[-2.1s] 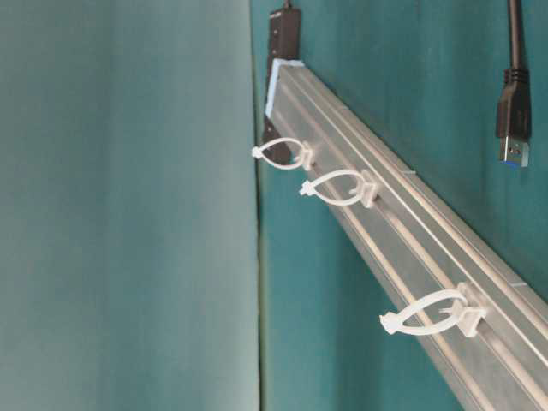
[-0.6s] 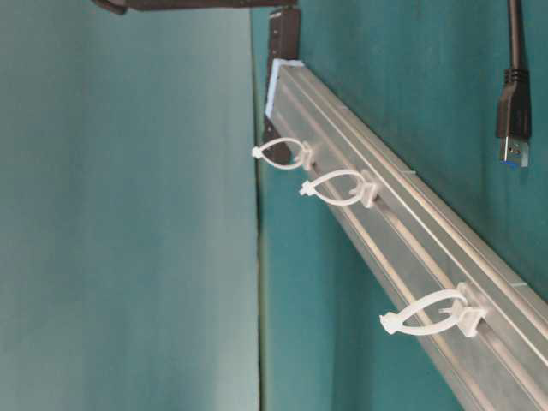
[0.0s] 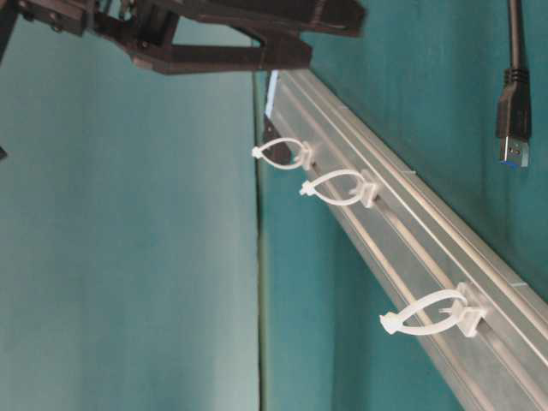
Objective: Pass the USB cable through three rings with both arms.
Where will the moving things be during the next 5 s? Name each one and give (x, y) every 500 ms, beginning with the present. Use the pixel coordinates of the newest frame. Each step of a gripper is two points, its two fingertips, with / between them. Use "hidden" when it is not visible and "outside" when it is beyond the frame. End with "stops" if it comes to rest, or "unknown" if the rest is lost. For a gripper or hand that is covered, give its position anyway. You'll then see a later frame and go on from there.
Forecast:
black USB cable with plug: (515, 107) (515, 107) (515, 107) (526, 103) (537, 98) (523, 97) (289, 99) (142, 87) (73, 54) (84, 40) (164, 53)
right gripper: (363, 21)/(311, 57) (451, 30)/(388, 65) (546, 19)/(479, 63) (546, 27)/(512, 53) (546, 36)/(544, 43) (544, 36)/(531, 41) (309, 44)/(301, 49) (155, 45)/(150, 51) (85, 16)/(81, 23) (91, 8)/(88, 16) (164, 29)/(161, 38)

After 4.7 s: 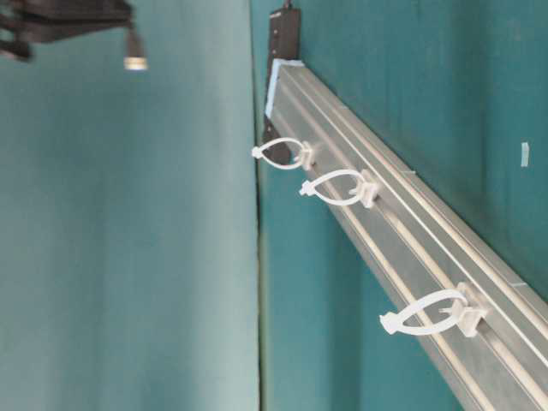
black USB cable with plug: (133, 41) (189, 62) (214, 85) (240, 108) (261, 126) (266, 126) (272, 126) (277, 128) (285, 146) (284, 154) (284, 155)
right gripper: (134, 11)/(130, 21) (188, 42)/(185, 52) (212, 64)/(209, 74) (236, 85)/(233, 95) (256, 102)/(254, 111) (262, 102)/(259, 111) (268, 101)/(265, 110) (275, 102)/(271, 111) (283, 118)/(278, 128) (283, 125)/(278, 135) (282, 127)/(278, 137)

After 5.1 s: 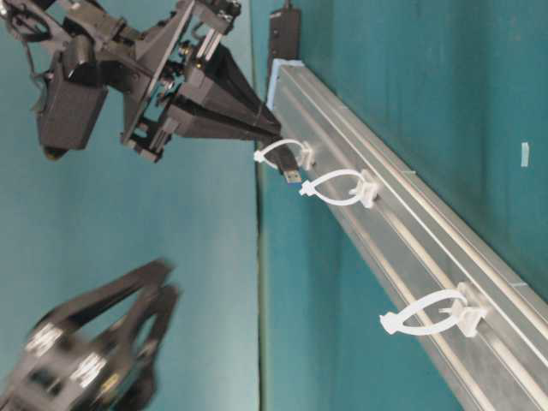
black USB cable with plug: (283, 155) (284, 155) (286, 154) (286, 154) (286, 154) (286, 157) (286, 154) (284, 154) (288, 161) (292, 167) (296, 174)
right gripper: (282, 128)/(277, 138) (282, 127)/(277, 137) (282, 127)/(277, 136) (281, 127)/(277, 136) (281, 127)/(277, 137) (279, 129)/(275, 139) (281, 127)/(277, 137) (280, 129)/(276, 139) (284, 125)/(268, 143) (287, 121)/(260, 147) (291, 117)/(252, 151)
left gripper: (167, 265)/(176, 290) (218, 217)/(218, 250) (269, 168)/(261, 209) (297, 145)/(285, 189) (310, 140)/(299, 182) (308, 160)/(303, 172) (307, 150)/(305, 161) (305, 151)/(302, 161) (310, 158)/(307, 169) (314, 166)/(312, 178) (319, 174)/(318, 187)

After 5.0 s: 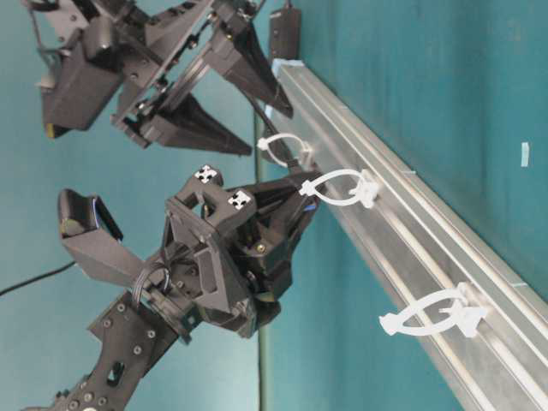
black USB cable with plug: (296, 174) (283, 173) (283, 173) (283, 176) (276, 182) (283, 182) (305, 163) (317, 153) (321, 160) (331, 169) (337, 174)
right gripper: (291, 116)/(252, 152) (300, 123)/(254, 162) (293, 143)/(264, 164) (291, 160)/(281, 166) (283, 158)/(273, 166) (290, 159)/(281, 167) (311, 144)/(302, 152) (322, 134)/(313, 144) (324, 141)/(315, 150) (331, 149)/(323, 158) (337, 154)/(328, 162)
left gripper: (319, 174)/(318, 187) (310, 173)/(309, 185) (310, 173)/(309, 185) (310, 174)/(309, 186) (305, 168)/(310, 194) (296, 174)/(299, 222) (238, 262)/(257, 298) (193, 324)/(226, 347) (186, 323)/(222, 347) stops

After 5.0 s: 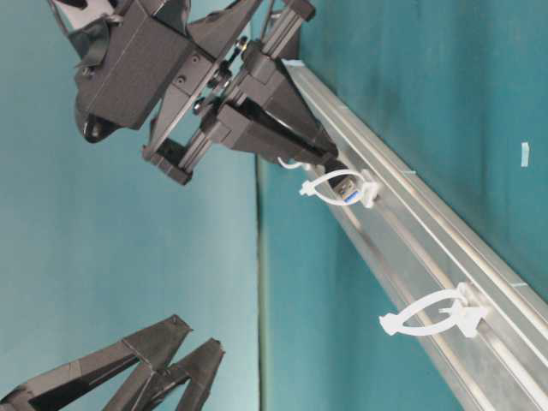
black USB cable with plug: (337, 174) (338, 190) (334, 202) (332, 204) (332, 204) (332, 204) (332, 204) (337, 206) (337, 203) (351, 214) (338, 226)
right gripper: (337, 153)/(328, 162) (340, 167)/(330, 177) (337, 174)/(325, 184) (335, 175)/(324, 185) (335, 175)/(324, 185) (336, 177)/(324, 187) (336, 177)/(325, 187) (337, 179)/(325, 188) (343, 167)/(311, 199) (346, 145)/(303, 190) (336, 157)/(288, 199)
left gripper: (183, 321)/(219, 344) (182, 319)/(220, 344) (242, 267)/(270, 301) (298, 183)/(316, 227) (333, 176)/(342, 221) (361, 188)/(364, 233) (357, 178)/(361, 220) (366, 193)/(371, 206) (366, 190)/(372, 204) (389, 212)/(394, 226) (378, 225)/(385, 241)

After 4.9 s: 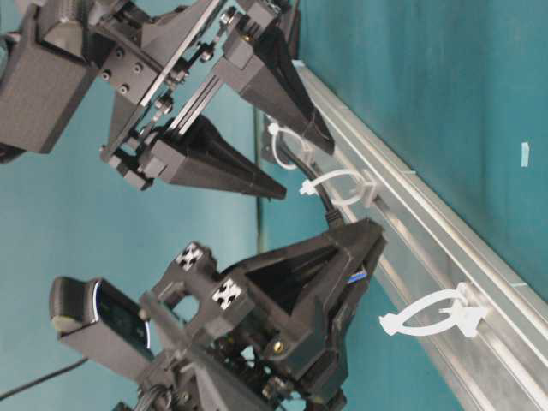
black USB cable with plug: (337, 225) (339, 229) (340, 230) (338, 242) (335, 254) (365, 250) (388, 253) (400, 262) (409, 272) (417, 286) (434, 311)
right gripper: (332, 152)/(285, 194) (354, 179)/(302, 221) (363, 202)/(319, 236) (358, 211)/(329, 234) (354, 220)/(339, 231) (369, 218)/(354, 228) (388, 220)/(372, 229) (397, 228)/(381, 238) (406, 237)/(389, 246) (414, 248)/(397, 257) (425, 268)/(409, 279)
left gripper: (377, 223)/(384, 240) (382, 230)/(389, 246) (384, 230)/(390, 246) (375, 239)/(382, 255) (367, 247)/(374, 264) (337, 235)/(355, 274) outside outside outside outside outside

